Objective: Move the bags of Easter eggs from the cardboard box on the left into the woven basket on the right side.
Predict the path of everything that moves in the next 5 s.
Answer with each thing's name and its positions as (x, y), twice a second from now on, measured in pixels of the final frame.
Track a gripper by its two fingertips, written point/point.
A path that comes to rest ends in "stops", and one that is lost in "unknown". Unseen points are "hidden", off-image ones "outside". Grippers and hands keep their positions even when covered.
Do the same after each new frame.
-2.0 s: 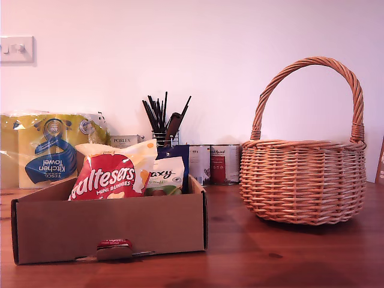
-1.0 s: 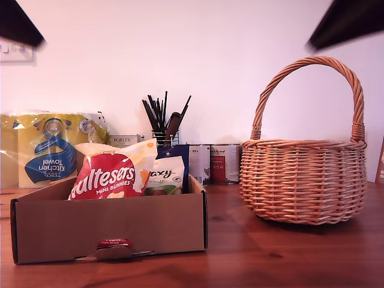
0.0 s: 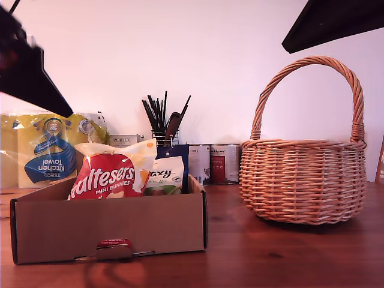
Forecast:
red Maltesers bag: (109, 193) (110, 194) (116, 194) (128, 193) (138, 194) (146, 178) (161, 137) (206, 88) (254, 43) (290, 84) (291, 116)
blue Terry's mini eggs bag: (161, 184) (161, 184) (159, 184) (157, 184) hidden hidden (147, 186) stops
cardboard box: (111, 216) (111, 216) (116, 217) (127, 218) (140, 220) stops
left gripper: (69, 116)/(71, 113) (81, 151)/(81, 148) (95, 175)/(93, 172) (111, 184)/(108, 181) (125, 198)/(121, 193) (132, 179)/(129, 176) (149, 135)/(145, 134) (197, 91)/(193, 91) (248, 52)/(244, 53) (283, 94)/(279, 95) (289, 93)/(280, 95)
right gripper: (289, 53)/(283, 44) (286, 63)/(280, 55) (283, 70)/(278, 63) (283, 73)/(277, 66) (283, 73)/(277, 66) (285, 76)/(279, 69) (287, 78)/(281, 71) (308, 61)/(302, 55) (364, 46)/(358, 40) outside outside

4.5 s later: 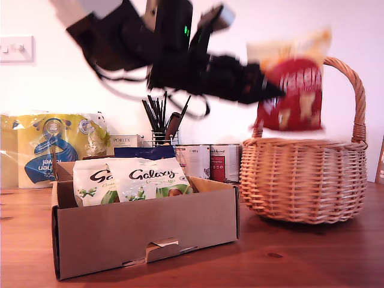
red Maltesers bag: (290, 84) (291, 116) (292, 148) (292, 180) hidden hidden hidden hidden hidden hidden hidden
white Galaxy bag: (154, 197) (154, 197) (154, 197) (154, 197) (154, 197) (154, 197) (154, 197) (154, 197) (156, 193) (157, 196) (162, 194)
left gripper: (283, 94)/(279, 95) (289, 93)/(280, 95) (295, 92)/(281, 95) (299, 92)/(281, 96) (239, 47)/(223, 47) (161, 93)/(150, 92) (114, 142)/(113, 142) (125, 181)/(122, 179) (154, 171)/(147, 169) (170, 195)/(160, 189) (174, 194)/(168, 191)
right gripper: outside outside outside outside outside (383, 18)/(379, 11) (382, 27)/(376, 20) (379, 25)/(373, 17) (367, 33)/(360, 25) stops

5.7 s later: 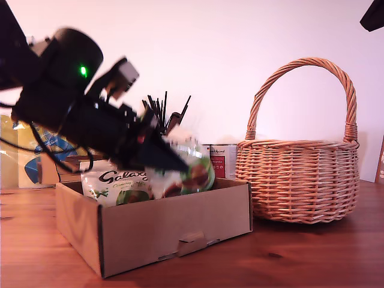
white Galaxy bag: (176, 168) (213, 98) (248, 48) (278, 82) (298, 123) (298, 159) (291, 168) stops
left gripper: (187, 169)/(182, 167) (220, 97)/(216, 97) (253, 46)/(248, 47) (282, 80)/(278, 81) (302, 107)/(291, 109) (305, 114)/(282, 118) (284, 97)/(265, 98) (213, 99)/(201, 96) (134, 147)/(131, 140) (99, 177)/(112, 165) (88, 189)/(110, 177)
right gripper: (367, 31)/(361, 23) (368, 31)/(361, 23) (368, 31)/(361, 23) (368, 31)/(361, 23) (368, 31)/(361, 23) (368, 32)/(362, 23) (365, 28)/(358, 20) (324, 48)/(318, 41) (281, 89)/(274, 82) (269, 105)/(263, 97) (268, 102)/(262, 94)

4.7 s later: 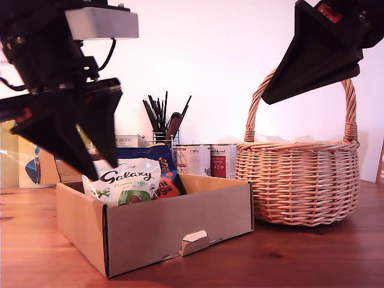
white Galaxy bag: (124, 201) (124, 201) (120, 201) (112, 201) (104, 201) (112, 201) (120, 201) (124, 201) (124, 201) (124, 201) (131, 200)
blue Terry's mini eggs bag: (150, 185) (150, 185) (150, 185) (150, 186) (151, 187) (155, 187) (159, 186) stops
cardboard box: (151, 217) (151, 217) (144, 217) (127, 216) (110, 215) (122, 216) (133, 218) (140, 219) stops
left gripper: (95, 179)/(115, 166) (83, 196)/(107, 183) (68, 205)/(92, 194) (49, 201)/(63, 193) (30, 197)/(34, 193) (57, 164)/(59, 161) (84, 130)/(84, 129) (105, 106)/(103, 105) (110, 161)/(108, 158) (103, 176)/(101, 172) (118, 177)/(114, 172)
right gripper: (268, 104)/(262, 97) (269, 100)/(262, 93) (268, 97)/(262, 90) (267, 94)/(260, 87) (265, 92)/(259, 84) (264, 92)/(258, 84) (264, 91)/(257, 83) stops

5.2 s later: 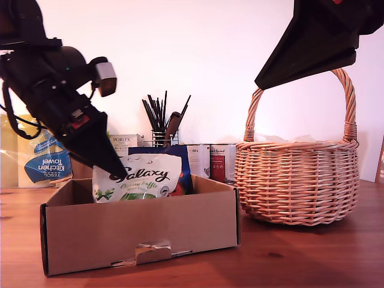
white Galaxy bag: (290, 169) (290, 169) (290, 169) (290, 169) (290, 169) (290, 169) (290, 169) (298, 169) (301, 170) hidden hidden
white Galaxy bag: (134, 200) (137, 199) (139, 198) (144, 185) (152, 152) (212, 73) (282, 72) (284, 114) (295, 118) (304, 150) (301, 151)
left gripper: (125, 177)/(119, 172) (130, 187)/(125, 182) (136, 198)/(132, 192) (144, 190)/(140, 184) (156, 154)/(152, 149) (214, 78)/(209, 77) (284, 77)/(279, 77) (293, 122)/(285, 122) (304, 124)/(280, 130) (308, 123)/(277, 127) (275, 116)/(257, 119)
right gripper: (262, 89)/(255, 82) (261, 89)/(255, 81) (261, 88)/(255, 80) (261, 88)/(254, 80) (261, 88)/(254, 80) (305, 71)/(299, 63) (373, 8)/(367, 2) (383, 9)/(382, 4) stops

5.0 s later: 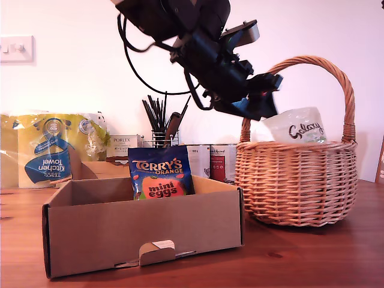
blue Terry's mini eggs bag: (162, 186) (162, 186) (162, 186) (162, 186) (165, 186) (169, 185) (181, 189) (181, 189) (182, 181) (183, 181) (185, 186)
cardboard box: (143, 220) (143, 220) (143, 220) (143, 220) (145, 221) (149, 223) (150, 233) (154, 239) (156, 239) stops
left gripper: (275, 116)/(257, 119) (229, 74)/(217, 70) (156, 91)/(150, 89) (143, 105)/(139, 103) (153, 132)/(146, 129) (160, 163)/(149, 160) (173, 172)/(159, 169) (169, 162)/(153, 158) (174, 146)/(156, 144) (184, 164)/(166, 155) (185, 188)/(169, 175)
right gripper: (383, 8)/(382, 4) (377, 3)/(373, 1) (316, 48)/(309, 41) (294, 60)/(288, 52) (290, 59)/(284, 51) stops

